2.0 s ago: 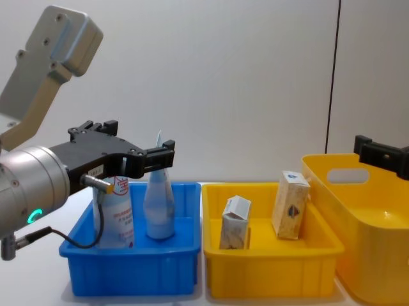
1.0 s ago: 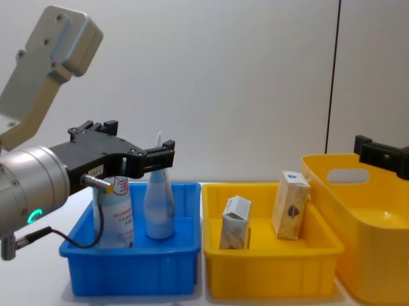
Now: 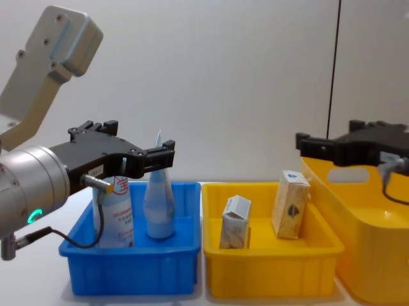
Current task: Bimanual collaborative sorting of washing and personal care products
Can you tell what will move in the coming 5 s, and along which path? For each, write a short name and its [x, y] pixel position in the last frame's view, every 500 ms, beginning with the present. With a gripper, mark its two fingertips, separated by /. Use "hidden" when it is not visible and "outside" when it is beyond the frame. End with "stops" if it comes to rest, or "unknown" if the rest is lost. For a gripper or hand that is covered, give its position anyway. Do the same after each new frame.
white tissue pack: [235, 229] [235, 229] [235, 229] [235, 229] [235, 229] [235, 229] [235, 229] [235, 229] [233, 229] [230, 229] [232, 207]
right gripper: [298, 142]/[351, 127] [258, 163]/[307, 152] [224, 185]/[268, 176] [215, 207]/[257, 195] [207, 217]/[249, 202] [199, 227]/[242, 210] [204, 223]/[246, 207] [204, 220]/[245, 205] [209, 218]/[235, 206] [214, 216]/[228, 208] [218, 190]/[230, 183]

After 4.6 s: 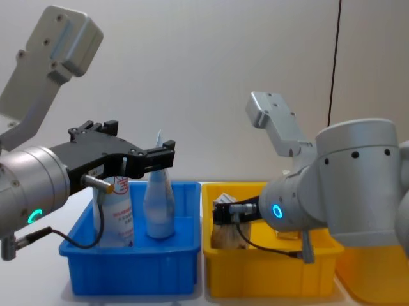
white tissue pack: [229, 229] [232, 202] [243, 157] [295, 128] [349, 140] [367, 178] [384, 217] [390, 233] stops
left gripper: [114, 127]/[171, 153] [114, 127]/[171, 153] [114, 127]/[171, 153] [114, 127]/[171, 153] [114, 127]/[171, 153] [114, 127]/[171, 153] [114, 127]/[171, 153] [107, 124]/[165, 150] [84, 128]/[141, 150] [81, 137]/[134, 157] [80, 150]/[131, 168]
right gripper: [215, 215]/[227, 208] [218, 184]/[230, 177] [231, 138]/[243, 132] [281, 112]/[292, 105] [332, 124]/[344, 117] [342, 119]/[364, 111] [352, 114]/[384, 104] [353, 112]/[390, 102] stops

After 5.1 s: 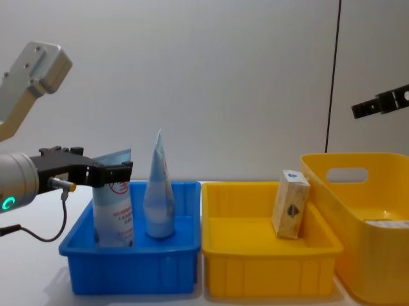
blue and white tube with red logo: [113, 210] [113, 210] [115, 210] [118, 210] [121, 211] [122, 211] [123, 211] [123, 211] [130, 193] [138, 143] [162, 89]
left gripper: [79, 153]/[130, 171] [89, 168]/[138, 184] [99, 176]/[142, 190] [107, 181]/[141, 193] [116, 186]/[141, 195] [120, 188]/[140, 196] [122, 189]/[139, 196] [123, 189]/[139, 196] [130, 166]/[147, 173] [141, 115]/[157, 122] [165, 66]/[180, 68]
right gripper: [353, 112]/[390, 101] [353, 112]/[390, 101] [353, 112]/[390, 101] [353, 112]/[390, 101] [353, 112]/[390, 101] [353, 112]/[390, 101] [353, 112]/[390, 101] [353, 112]/[390, 101] [353, 112]/[390, 101] [353, 112]/[390, 101] [339, 110]/[376, 98]

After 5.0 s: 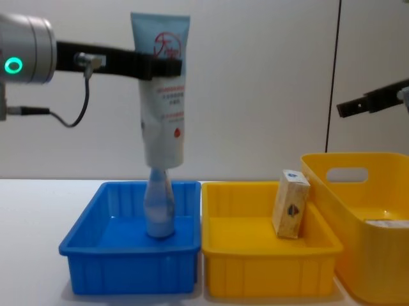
blue and white tube with red logo: [162, 89] [182, 54] [195, 48] [206, 49] [217, 50] [210, 58] [206, 63] [207, 63] [214, 61] [221, 59] [225, 57]
left gripper: [165, 66]/[180, 68] [186, 30]/[200, 27] [199, 24]/[214, 20] [211, 25]/[225, 21] [223, 27]/[236, 23] [216, 35]/[230, 33] [211, 40]/[225, 38] [213, 40]/[227, 38] [223, 37]/[237, 34] [233, 33]/[246, 30] [239, 31]/[252, 28]
right gripper: [339, 110]/[376, 98] [310, 115]/[345, 100] [283, 119]/[314, 100] [257, 124]/[282, 99] [231, 129]/[251, 99] [228, 122]/[248, 91] [230, 116]/[252, 84] [228, 111]/[250, 82] [215, 112]/[237, 83] [202, 113]/[225, 85] [194, 112]/[213, 89]

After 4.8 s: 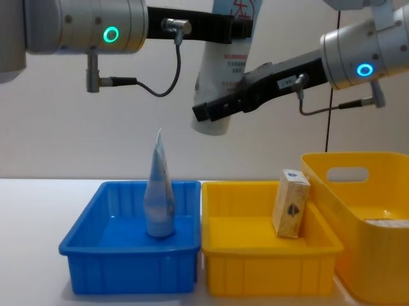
blue and white tube with red logo: [226, 57] [225, 56] [231, 54] [240, 52] [248, 50] [292, 47] [338, 49] [356, 70] [375, 91] [384, 121] [382, 163]
left gripper: [238, 31]/[251, 28] [241, 30]/[254, 27] [241, 32]/[260, 28] [240, 34]/[267, 29] [239, 36]/[274, 30] stops
right gripper: [195, 113]/[217, 86] [192, 111]/[207, 92] [199, 109]/[211, 92] [207, 107]/[220, 90] [216, 106]/[228, 88] [262, 102]/[274, 85] [312, 102]/[323, 86] [334, 121]/[344, 104] [357, 139]/[366, 122] [373, 151]/[384, 129] [379, 152]/[399, 122]

